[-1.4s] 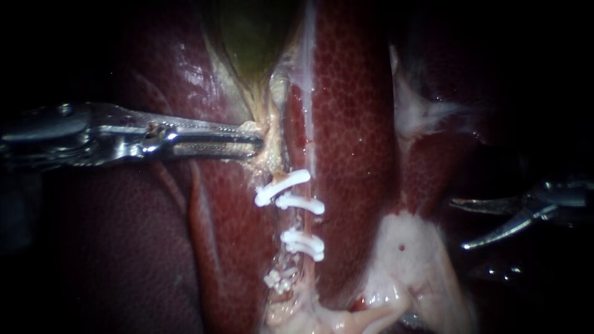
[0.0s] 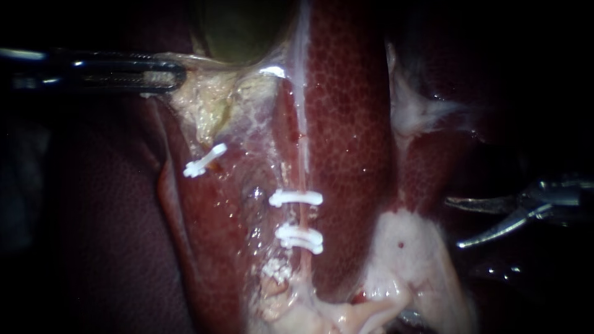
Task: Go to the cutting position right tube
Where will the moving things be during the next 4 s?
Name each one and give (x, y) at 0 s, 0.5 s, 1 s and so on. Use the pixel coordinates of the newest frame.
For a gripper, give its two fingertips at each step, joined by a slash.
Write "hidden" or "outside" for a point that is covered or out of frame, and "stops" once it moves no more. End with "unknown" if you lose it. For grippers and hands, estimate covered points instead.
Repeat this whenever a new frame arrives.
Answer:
left gripper: (185, 78)/(183, 71) (184, 78)/(182, 71) (187, 81)/(185, 73) (188, 83)/(187, 75) (190, 83)/(188, 77) (191, 85)/(190, 78) stops
right gripper: (445, 200)/(458, 245) (411, 205)/(422, 248) (360, 207)/(364, 245) (325, 200)/(321, 237) (310, 210)/(306, 243) (296, 211)/(290, 240) (284, 216)/(280, 246) (270, 221)/(271, 253) (260, 220)/(263, 252)

